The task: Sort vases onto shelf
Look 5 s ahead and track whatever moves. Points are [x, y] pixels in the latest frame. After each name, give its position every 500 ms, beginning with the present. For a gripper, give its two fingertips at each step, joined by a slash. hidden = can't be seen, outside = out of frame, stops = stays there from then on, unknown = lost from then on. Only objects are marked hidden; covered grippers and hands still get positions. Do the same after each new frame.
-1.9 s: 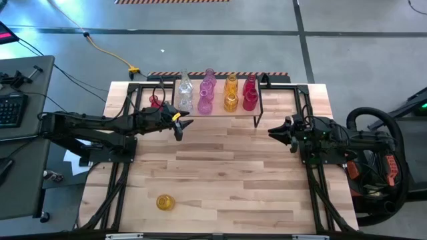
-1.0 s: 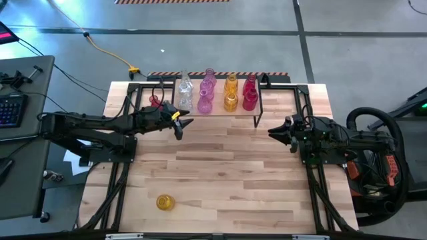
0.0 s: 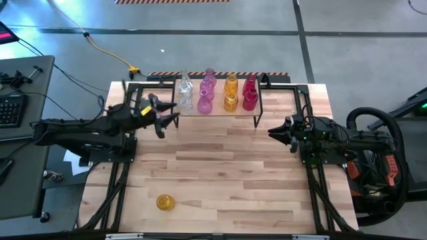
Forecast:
red teardrop glass vase: hidden hidden [156, 104] [156, 104] [156, 104] [158, 104] [159, 105] [155, 108] [150, 111] [155, 110] [169, 109]
robot's left gripper: [178, 104]/[180, 112] [149, 92]/[155, 98] [139, 93]/[146, 99] [147, 97]/[153, 102] [152, 100]/[158, 105] [155, 101]/[160, 105] [156, 102]/[157, 103] [153, 104]/[153, 104] [143, 109]/[143, 110] [145, 105]/[145, 105] [160, 103]/[160, 104]

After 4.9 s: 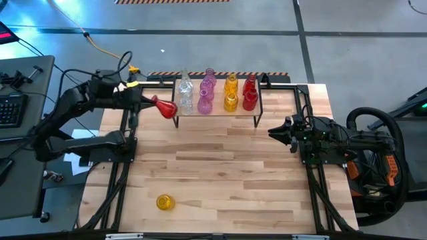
red teardrop glass vase: [165, 107] [187, 118] [203, 130] [213, 138] [220, 141] [223, 144] [227, 149] [227, 149] [227, 149] [227, 153] [228, 157]
robot's left gripper: [156, 103]/[156, 104] [178, 112]/[178, 113] [195, 125]/[194, 125] [205, 134]/[205, 134] [212, 137]/[212, 137] [214, 138]/[214, 138] [217, 143]/[217, 144] [217, 143]/[217, 144] [217, 143]/[217, 144] [217, 147]/[217, 148] [221, 151]/[220, 152]
robot's right gripper: [268, 134]/[268, 131] [268, 134]/[268, 131] [268, 134]/[268, 132] [268, 134]/[268, 132] [267, 138]/[267, 134] [267, 130]/[267, 127] [267, 128]/[267, 127] [267, 140]/[267, 139] [267, 141]/[268, 139] [267, 127]/[269, 131] [268, 125]/[265, 129]

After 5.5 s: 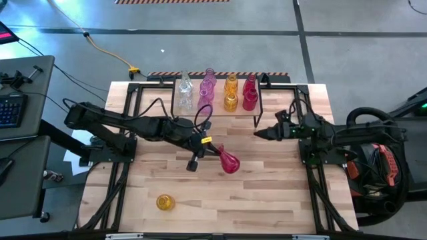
red teardrop glass vase: [229, 161] [226, 166] [225, 165] [225, 163] [225, 163] [225, 164] [223, 165] [224, 165] [232, 156] [247, 131] [253, 129]
robot's left gripper: [220, 154]/[220, 155] [218, 161]/[217, 162] [218, 156]/[217, 157] [218, 155]/[217, 156] [218, 155]/[217, 156] [218, 155]/[217, 156] [219, 151]/[218, 153] [219, 147]/[217, 152] [213, 133]/[212, 139] [211, 122]/[211, 129] [211, 118]/[211, 124]
robot's right gripper: [258, 132]/[254, 134] [236, 141]/[237, 137] [221, 159]/[221, 152] [215, 164]/[217, 157] [214, 162]/[216, 157] [215, 160]/[215, 158] [215, 161]/[216, 158] [215, 161]/[216, 159] [221, 154]/[222, 151] [239, 128]/[240, 124] [268, 104]/[271, 99]

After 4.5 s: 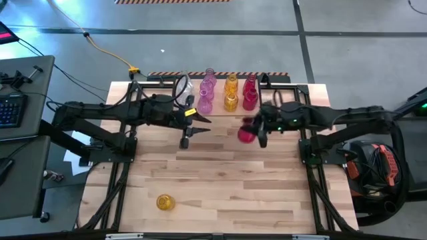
red teardrop glass vase: [247, 131] [253, 129] [260, 126] [261, 123] [258, 121] [255, 118] [253, 117] [252, 116] [249, 117] [251, 117] [253, 116]
robot's left gripper: [211, 122]/[211, 129] [211, 118]/[211, 124] [211, 113]/[211, 120] [210, 109]/[211, 115] [210, 107]/[211, 113] [209, 103]/[210, 109] stops
robot's right gripper: [239, 128]/[240, 124] [268, 104]/[271, 99] [264, 114]/[267, 110] [249, 124]/[251, 119] [249, 121]/[251, 116] [252, 115]/[254, 110] [246, 116]/[249, 111] [247, 111]/[250, 107] [244, 111]/[248, 106] [250, 111]/[255, 108] [248, 111]/[253, 109]

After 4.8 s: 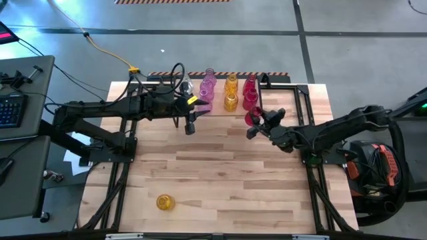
red teardrop glass vase: [253, 117] [252, 115] [252, 113] [251, 111] [251, 109] stops
robot's right gripper: [249, 111]/[254, 108] [249, 109]/[255, 107] [249, 106]/[254, 104] [248, 103]/[253, 101] [247, 102]/[252, 100] [248, 100]/[253, 98] [246, 100]/[251, 98] stops

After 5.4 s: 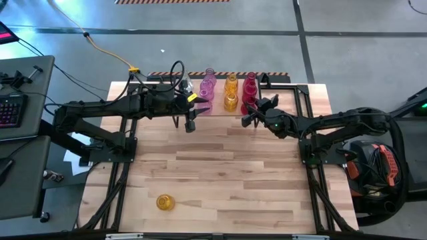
robot's right gripper: [243, 101]/[248, 98] [244, 100]/[249, 97] [243, 101]/[251, 96] [244, 100]/[252, 95] [246, 99]/[255, 93] [256, 95]/[265, 90] [261, 102]/[270, 98] [255, 104]/[264, 100] [254, 104]/[263, 100] [265, 107]/[272, 102] [269, 123]/[271, 115]

